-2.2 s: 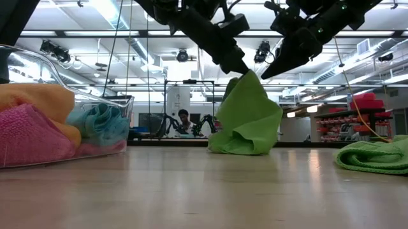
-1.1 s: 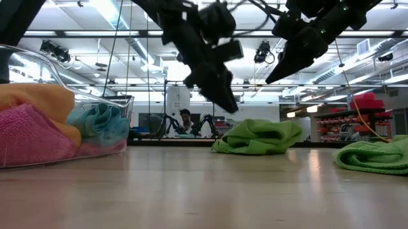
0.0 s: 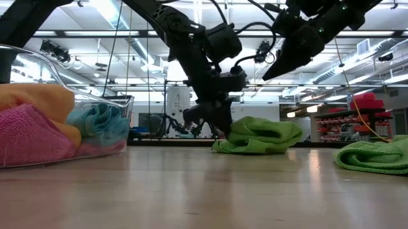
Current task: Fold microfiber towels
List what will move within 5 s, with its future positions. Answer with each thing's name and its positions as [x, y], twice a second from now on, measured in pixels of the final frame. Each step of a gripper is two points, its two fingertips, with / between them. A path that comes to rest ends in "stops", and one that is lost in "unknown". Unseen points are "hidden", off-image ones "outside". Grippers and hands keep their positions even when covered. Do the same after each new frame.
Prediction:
green microfiber towel: [258, 136] [260, 129] [259, 124] [261, 123] [263, 122] [264, 120] [266, 117] [265, 117] [265, 118] [271, 121] [316, 119]
robot's left gripper: [232, 131]/[230, 134] [239, 95]/[239, 95] [238, 81]/[238, 82] [256, 67]/[257, 68] [262, 66]/[262, 68] [265, 65]/[264, 66] [268, 61]/[268, 61] [266, 63]/[266, 64] [266, 63]/[266, 64] [250, 80]/[249, 82] [250, 99]/[247, 100]
robot's right gripper: [265, 79]/[264, 80] [265, 77]/[264, 78] [265, 73]/[264, 74] [264, 72]/[263, 73] [272, 79]/[270, 80] [281, 89]/[277, 91] [283, 87]/[275, 92] [276, 73]/[268, 79] [270, 79]/[270, 79] [299, 82]/[298, 82] [365, 61]/[365, 62]

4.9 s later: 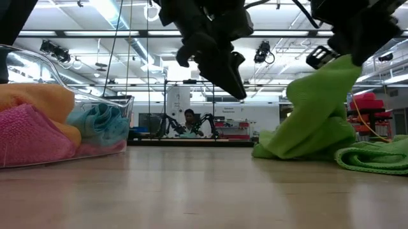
green microfiber towel: [312, 120] [331, 117] [331, 117] [332, 117] [332, 118] [330, 118] [305, 107] [274, 87] [258, 81] [252, 88] [253, 96]
robot's left gripper: [243, 97]/[241, 97] [278, 113]/[276, 115] [272, 124]/[272, 123] [271, 129]/[271, 128] [270, 136]/[272, 137] [274, 137]/[274, 137] [256, 94]/[256, 94] [233, 56]/[233, 56] [213, 18]/[213, 18] [214, 19]/[214, 19] [213, 26]/[213, 26]
robot's right gripper: [355, 65]/[354, 65] [397, 55]/[396, 55] [400, 54]/[399, 55] [395, 56]/[394, 57] [391, 57]/[390, 58] [386, 59]/[384, 60] [344, 59]/[343, 60] [304, 36]/[304, 36] [297, 5]/[297, 5] [296, 14]/[295, 14] [304, 14]/[303, 15]

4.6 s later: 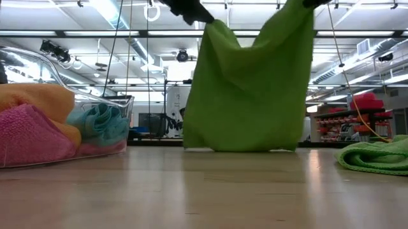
green microfiber towel: [251, 89] [253, 98] [248, 107] [255, 131] [268, 138] [280, 144] [280, 148] [279, 148] [272, 148] [264, 149] [258, 149]
robot's left gripper: [213, 21]/[213, 21] [216, 35]/[216, 35] [216, 51]/[216, 51] [212, 101]/[212, 101] [215, 118]/[214, 119] [198, 120]/[197, 119] [205, 122]/[195, 117] [211, 120]/[207, 119] [229, 133]/[228, 133] [192, 160]/[191, 159] [178, 163]/[177, 163]
robot's right gripper: [304, 6]/[304, 6] [293, 32]/[293, 33] [278, 45]/[278, 45] [312, 95]/[312, 95] [335, 95]/[334, 96] [381, 85]/[370, 93] [353, 108]/[345, 109] [333, 105]/[327, 106] [294, 114]/[293, 115] [275, 127]/[275, 127] [277, 135]/[278, 135]

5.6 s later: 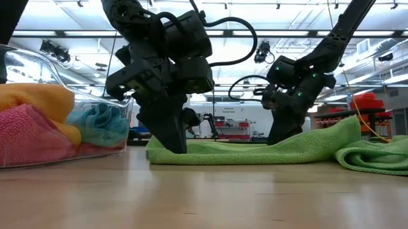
robot's left gripper: [181, 163]/[179, 162] [182, 163]/[180, 162] [187, 161]/[186, 161] [208, 150]/[208, 150] stops
robot's right gripper: [268, 145]/[270, 147] [271, 142]/[273, 144] [273, 144]/[277, 147] [265, 141]/[269, 144] [259, 137]/[262, 140] [269, 145]/[273, 147] [270, 156]/[271, 156] [265, 126]/[265, 126] [285, 137]/[283, 136] [269, 135]/[271, 135] [260, 149]/[264, 150]

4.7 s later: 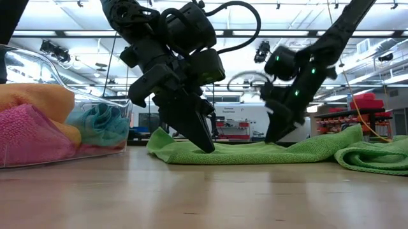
green microfiber towel: [258, 151] [259, 149] [259, 146] [260, 143] [261, 144] [263, 146] [264, 148] [265, 149] [264, 149] [262, 148] [268, 141]
robot's left gripper: [211, 150]/[211, 150] [210, 151]/[210, 151] [209, 152]/[208, 152] [205, 154]/[205, 154] [205, 155]/[204, 155] [204, 155]/[203, 155] [199, 157]/[194, 156] [199, 158]/[193, 156] [205, 145]/[198, 143] [224, 130]/[221, 126] [224, 130]/[220, 124]
robot's right gripper: [266, 143]/[271, 144] [258, 147]/[259, 148] [258, 135]/[258, 135] [272, 129]/[272, 129] [271, 112]/[271, 112] [308, 133]/[305, 130] [309, 104]/[299, 108] [351, 126]/[335, 133] [343, 135]/[342, 135] [340, 134]/[340, 134] [330, 101]/[330, 101]

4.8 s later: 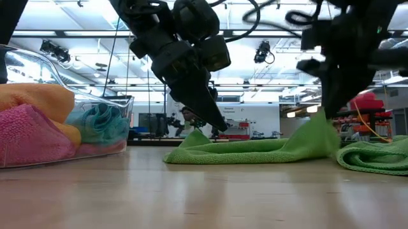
green microfiber towel: [260, 147] [278, 135] [280, 134] [279, 132] [276, 131] [273, 129] [267, 122] [255, 97] [253, 79] [253, 90] [243, 80]
robot's left gripper: [225, 128]/[222, 123] [219, 138]/[215, 133] [232, 150]/[227, 144] [222, 156]/[217, 148] [220, 145]/[217, 140] [198, 152]/[196, 150] [189, 111]/[189, 110] [201, 45]/[201, 45] outside [207, 31]/[207, 31] [206, 16]/[206, 16]
robot's right gripper: [326, 118]/[325, 118] [341, 87]/[341, 87] [340, 85]/[340, 85] [340, 85]/[340, 85] [344, 86]/[343, 86] [342, 85]/[341, 85] [337, 75]/[336, 75] [315, 35]/[315, 35] outside [293, 30]/[293, 29] [285, 28]/[284, 28]

